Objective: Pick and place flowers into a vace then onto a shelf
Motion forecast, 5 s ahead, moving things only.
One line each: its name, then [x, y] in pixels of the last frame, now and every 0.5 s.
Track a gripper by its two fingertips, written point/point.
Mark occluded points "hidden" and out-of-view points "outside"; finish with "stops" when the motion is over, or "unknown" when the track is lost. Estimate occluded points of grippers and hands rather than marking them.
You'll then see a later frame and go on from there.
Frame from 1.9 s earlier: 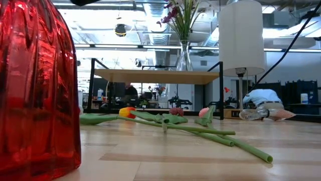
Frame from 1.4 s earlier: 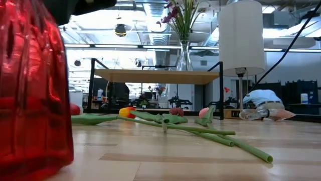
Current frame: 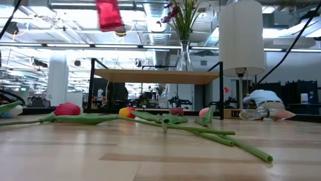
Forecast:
red glass vase: [109, 12] [116, 42] [123, 57] stops
robot's left gripper: outside [120, 38]/[120, 38] [122, 46]/[122, 46] [125, 47]/[125, 45] [126, 38]/[127, 36] [115, 12]/[116, 8] [87, 7]/outside [102, 37]/[104, 29] [98, 37]/[99, 29] stops
robot's right gripper: outside outside outside outside outside outside [208, 50]/[218, 58] [212, 75]/[225, 79] [195, 108]/[218, 111] [194, 111]/[212, 113] [200, 128]/[218, 129]

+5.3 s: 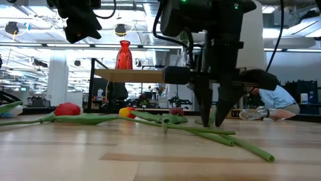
light pink tulip: [226, 134] [232, 90] [229, 20] [223, 3] [214, 2] [203, 2] [174, 6] [144, 9] [135, 13] [127, 15] [120, 15]
robot's left gripper: [100, 37]/[100, 30] [108, 22]/[108, 14] outside outside outside outside outside outside outside outside outside
robot's right gripper: [205, 127]/[215, 127] [201, 98]/[201, 98] outside outside outside outside outside outside outside/[218, 1] stops

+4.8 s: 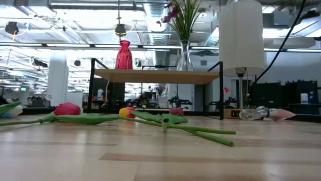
light pink tulip: [119, 15] [121, 15] [123, 21] [127, 26] [129, 31] [130, 35] stops
orange-yellow tulip: [172, 125] [172, 125] [172, 125] [172, 125] [172, 125] [172, 125] [172, 125] [172, 125] [172, 125] [172, 125] [185, 123]
robot's left gripper: outside outside [129, 1]/[129, 1] [133, 11]/[133, 11] [129, 16]/[130, 14] [111, 10]/[112, 5] outside [86, 6]/outside [84, 17]/[85, 10] [83, 21]/[83, 14] [82, 21]/[82, 14]
robot's right gripper: outside outside outside/[217, 3] outside/[219, 6] outside/[222, 10] [199, 25]/[215, 34] [164, 88]/[184, 94] [156, 114]/[175, 117] [153, 121]/[169, 124] [158, 123]/[168, 124] [173, 116]/[173, 116]

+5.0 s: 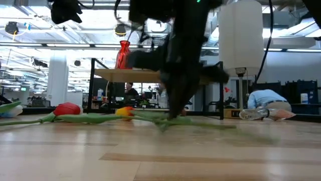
orange-yellow tulip: [185, 123] [176, 40] hidden [149, 4] hidden [118, 10] [108, 13] [101, 11] [113, 8] [123, 14] [121, 17]
robot's left gripper: [82, 21]/[82, 14] [95, 19]/[94, 9] outside outside outside outside outside outside outside outside outside
robot's right gripper: [173, 116]/[173, 116] [170, 36]/[170, 36] outside outside outside outside outside outside outside outside outside

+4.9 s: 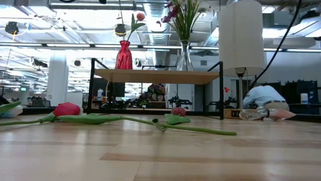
orange-yellow tulip: [121, 16] [122, 23] [122, 27] [123, 31] [124, 33] [126, 35] [129, 36] stops
dark mauve tulip: [172, 120] [172, 120] [172, 120] [172, 120] [172, 120] [172, 120] [172, 120] [175, 120] [178, 121] [181, 122] [182, 122]
robot's left gripper: outside [132, 5]/[132, 5] [136, 18]/[136, 18] [132, 26]/[134, 22] [119, 26]/[122, 21] [101, 18]/[105, 12] [89, 15]/[91, 7] [89, 15]/[91, 7] [89, 15]/[91, 7] [85, 16]/[86, 6] [82, 16]/[83, 5]
robot's right gripper: outside outside outside outside outside [203, 17]/[203, 17] [168, 79]/[184, 83] [157, 122]/[180, 125] [163, 121]/[174, 122] [163, 110]/[164, 110] [168, 100]/[171, 100]

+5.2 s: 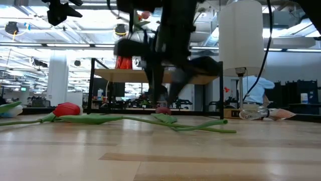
dark mauve tulip: [182, 122] [177, 111] [173, 100] [168, 89] [148, 60] [129, 30] [113, 7] [112, 8] [116, 7] [130, 3] hidden
red tulip: [135, 119] [134, 114] [134, 108] [133, 103] [135, 110] [136, 118] [137, 125] stops
robot's left gripper: [82, 16]/[83, 5] [82, 16]/[83, 5] [82, 16]/[83, 5] [81, 16]/[81, 5] [78, 3]/outside outside outside outside outside outside outside
robot's right gripper: [155, 106]/[167, 108] [154, 125]/[178, 125] [160, 126]/[166, 126] [149, 92]/[149, 92] [134, 33]/[134, 33] outside outside outside outside [120, 1]/[132, 10] outside/[179, 6]

